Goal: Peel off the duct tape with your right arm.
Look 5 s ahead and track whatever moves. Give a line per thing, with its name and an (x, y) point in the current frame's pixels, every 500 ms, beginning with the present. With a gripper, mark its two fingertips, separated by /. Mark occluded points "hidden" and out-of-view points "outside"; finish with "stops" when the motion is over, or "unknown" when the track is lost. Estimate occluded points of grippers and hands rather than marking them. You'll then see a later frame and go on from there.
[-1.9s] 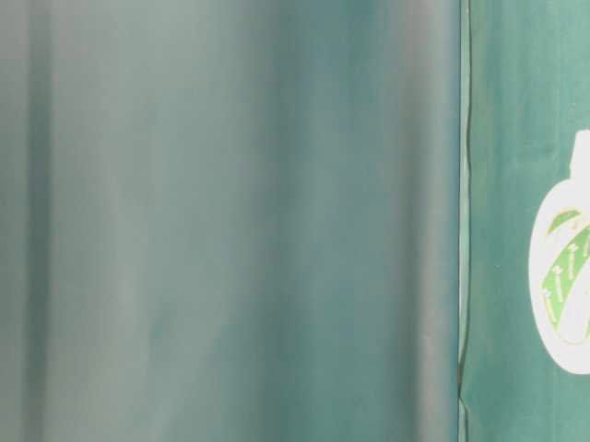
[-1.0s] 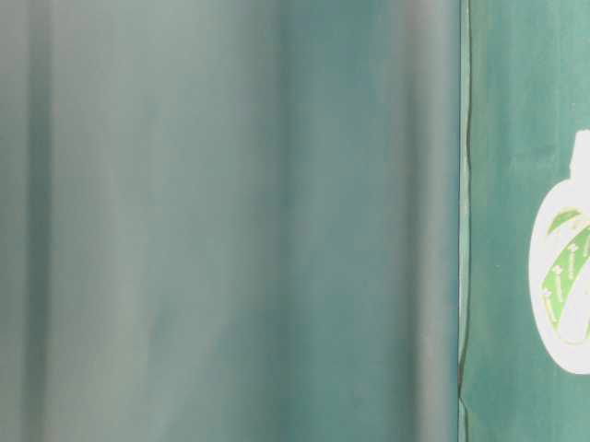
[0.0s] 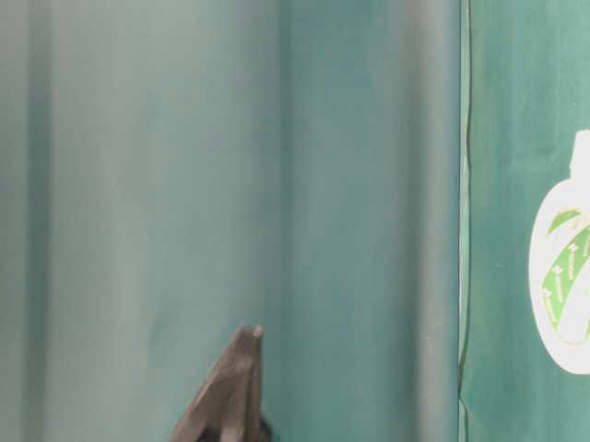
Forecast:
white duct tape roll: (577, 274) (577, 274) (577, 274) (577, 274) (577, 274) (577, 278) (578, 286) (574, 298) (545, 325) (480, 331) (424, 324)
left gripper: (260, 329)/(243, 329) (363, 327)/(334, 317) (467, 325)/(425, 305) (555, 323)/(509, 293) (577, 316)/(559, 286) (588, 317)/(588, 289) (588, 333)/(588, 307) (588, 348)/(585, 326) (583, 364)/(556, 343) (523, 389)/(490, 361) (461, 406)/(431, 371)

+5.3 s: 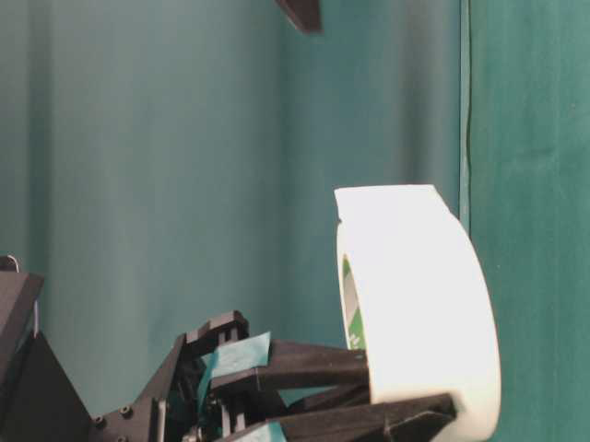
white duct tape roll: (419, 320) (424, 323) (427, 325) (428, 326) (428, 326) (428, 326) (430, 327) stops
left gripper: (455, 405)/(426, 370) (461, 406)/(431, 370) (464, 407)/(434, 370) (465, 408)/(434, 371) (465, 408)/(434, 371) (465, 408)/(434, 371) (467, 411)/(437, 373) (471, 414)/(441, 377) (472, 413)/(442, 377) (475, 411)/(444, 377) (473, 400)/(444, 373)
right gripper: (315, 33)/(301, 28) (374, 121)/(342, 135) (410, 165)/(366, 186) (433, 182)/(379, 200) (443, 179)/(396, 193) (443, 183)/(404, 190) (422, 200)/(395, 199) (398, 210)/(386, 205) (395, 212)/(383, 206) (391, 214)/(380, 207) (389, 214)/(379, 208)

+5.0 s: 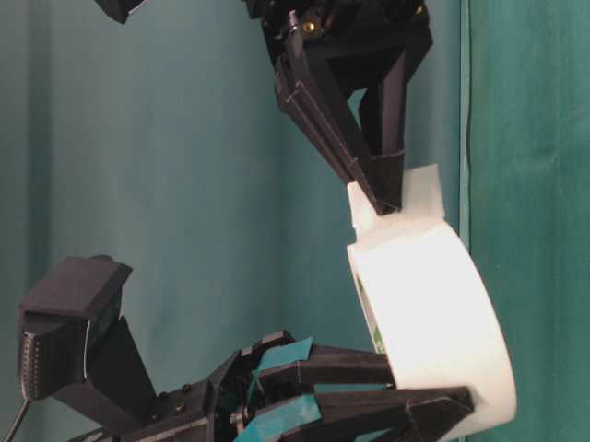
white duct tape roll: (431, 330) (429, 330) (429, 333) (431, 338) (433, 342) (436, 346) (439, 356) (444, 379) (449, 389) (463, 384) (485, 377)
left gripper: (473, 400)/(444, 373) (470, 394)/(443, 372) (466, 392)/(442, 373) (463, 392)/(441, 377) (464, 390)/(442, 377) (465, 387)/(444, 375) (459, 385)/(441, 377) (460, 400)/(442, 393) (465, 412)/(447, 403) (486, 419)/(463, 405) (515, 427)/(486, 407)
right gripper: (389, 214)/(379, 208) (388, 216)/(379, 210) (379, 226)/(372, 220) (365, 242)/(360, 235) (357, 256)/(352, 248) (350, 270)/(346, 261) (338, 282)/(334, 273) (322, 285)/(317, 277) (322, 282)/(316, 274) (342, 260)/(336, 253) (368, 228)/(363, 222)

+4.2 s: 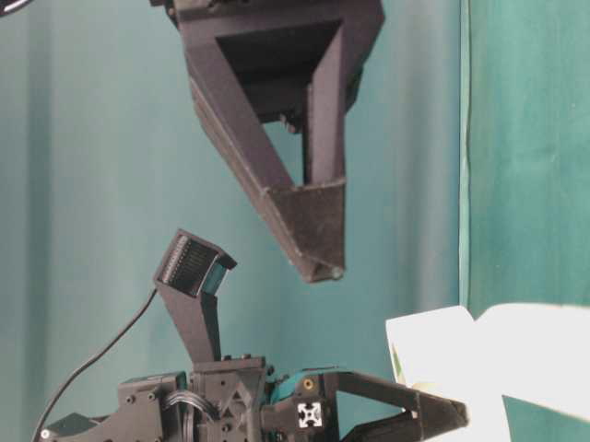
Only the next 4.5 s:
white duct tape roll: (450, 389) (471, 381) (493, 374) (521, 373) (532, 364) (581, 379) stops
left gripper: (467, 414)/(448, 403) (496, 422)/(471, 405) (526, 430)/(494, 408) (567, 437)/(530, 412) (569, 427)/(534, 400) (566, 440)/(538, 408) (550, 440)/(510, 407) (482, 440)/(448, 421) (430, 440)/(400, 433) (367, 440)/(345, 428)
right gripper: (325, 280)/(320, 273) (352, 248)/(346, 242) (378, 216)/(372, 211) (389, 189)/(383, 185) (389, 181)/(384, 178) (390, 181)/(384, 178) (385, 181)/(380, 177) (353, 177)/(348, 173) (331, 169)/(326, 165) (294, 147)/(288, 144)

